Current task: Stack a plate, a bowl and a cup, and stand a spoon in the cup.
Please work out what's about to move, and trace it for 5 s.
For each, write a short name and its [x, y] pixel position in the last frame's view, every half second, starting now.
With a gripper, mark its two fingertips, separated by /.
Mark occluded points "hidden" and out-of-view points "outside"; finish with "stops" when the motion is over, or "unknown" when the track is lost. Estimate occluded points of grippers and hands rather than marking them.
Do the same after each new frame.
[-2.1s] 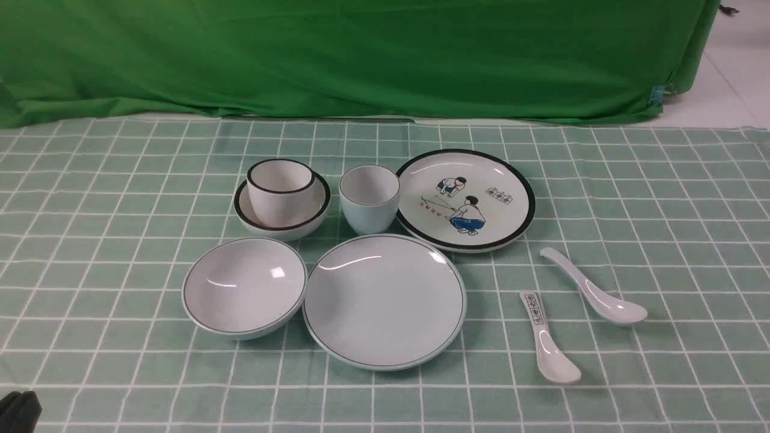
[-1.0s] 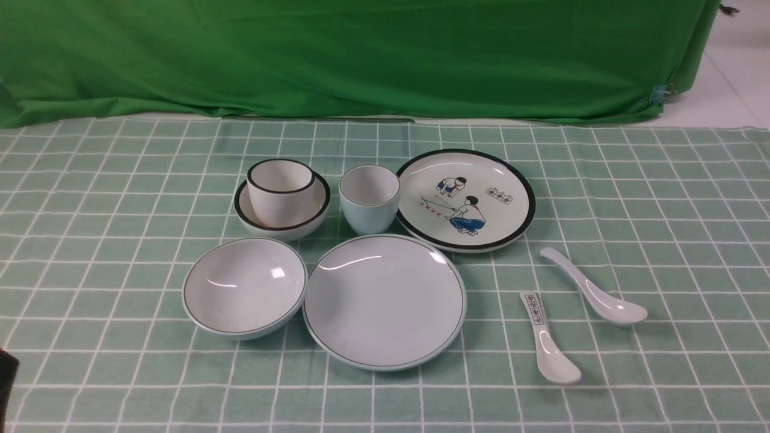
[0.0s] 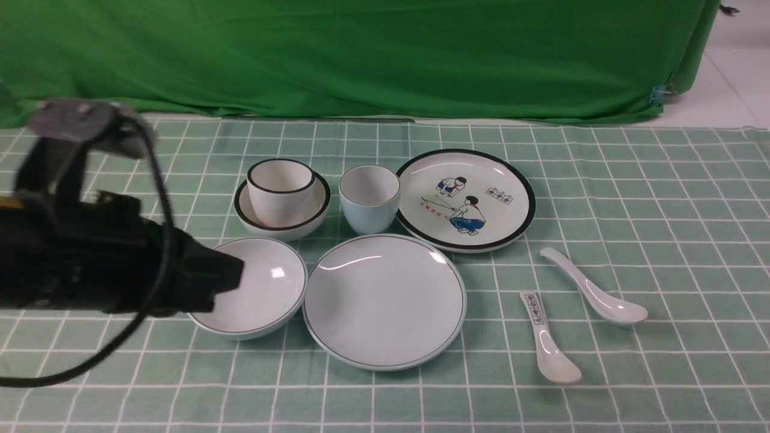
pale blue bowl: [244, 287] [244, 287] [244, 287] [244, 287] [235, 290] [368, 268] [382, 282] [389, 289] stops
robot's left gripper: [233, 288]/[235, 289] [288, 315]/[289, 316] [277, 280]/[290, 310] [270, 322]/[279, 354] [269, 325]/[271, 329] [386, 299]/[386, 302] [413, 330]/[413, 333] [405, 318]/[414, 356] [395, 181]/[399, 191] [379, 178]/[383, 212] [380, 203]/[381, 219]

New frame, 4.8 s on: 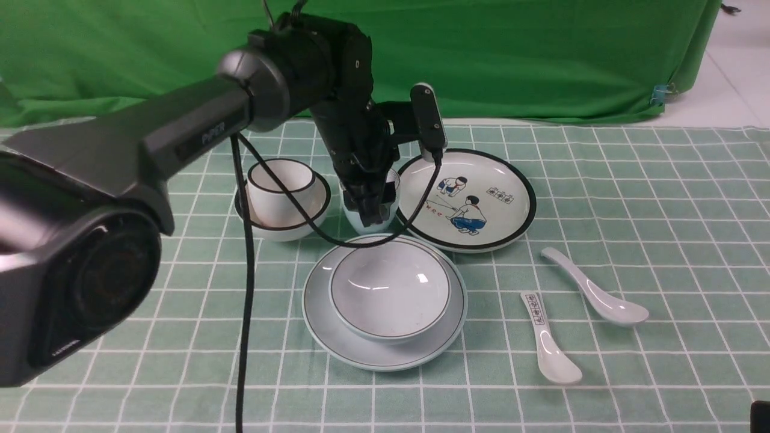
pale blue cup: [369, 198] [359, 194] [379, 260] [385, 266] [389, 270] stops
plain white ceramic spoon: [596, 290] [596, 290] [596, 290] [596, 290] [596, 290] [596, 290] [596, 290] [596, 290] [576, 279] [478, 225] [406, 198]
robot's left gripper: [384, 189]/[386, 216] [372, 211]/[372, 214] [388, 280]/[389, 283] [396, 287]/[397, 291] [401, 287]/[406, 315] [365, 186]/[391, 221] [262, 287]/[263, 288] [212, 309]/[213, 310] [213, 314]/[214, 316] [206, 315]/[207, 317] [204, 315]/[205, 316]
robot's right gripper: outside outside outside outside [763, 366]/outside [629, 301]/[662, 279] [582, 254]/[606, 239] [545, 258]/[569, 242] [558, 269]/[567, 263] [510, 198]/[522, 191] [358, 139]/[374, 129]

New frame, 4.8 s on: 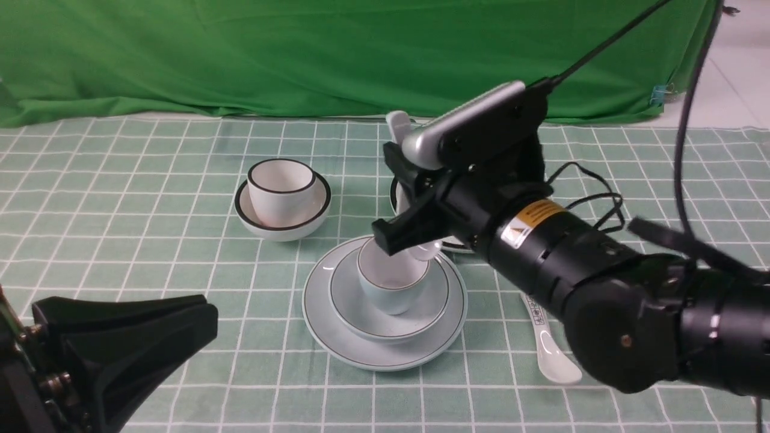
plain white ceramic spoon: [413, 189] [391, 215] [385, 229] [382, 237] stops
robot's left gripper: [204, 314]/[205, 316] [204, 319]/[205, 321] [205, 323]/[206, 325] [202, 311]/[204, 313] [125, 349]/[126, 351] [160, 403]/[162, 405] [164, 415]/[166, 417] [165, 416]/[167, 418] [165, 416]/[167, 418] [75, 347]/[76, 347] [6, 397]/[8, 397]
robot's right gripper: [391, 132]/[408, 121] [350, 172]/[365, 162] [347, 209]/[370, 194] [373, 190]/[417, 160] [568, 312]/[569, 310] [589, 320]/[592, 317] outside outside outside stops

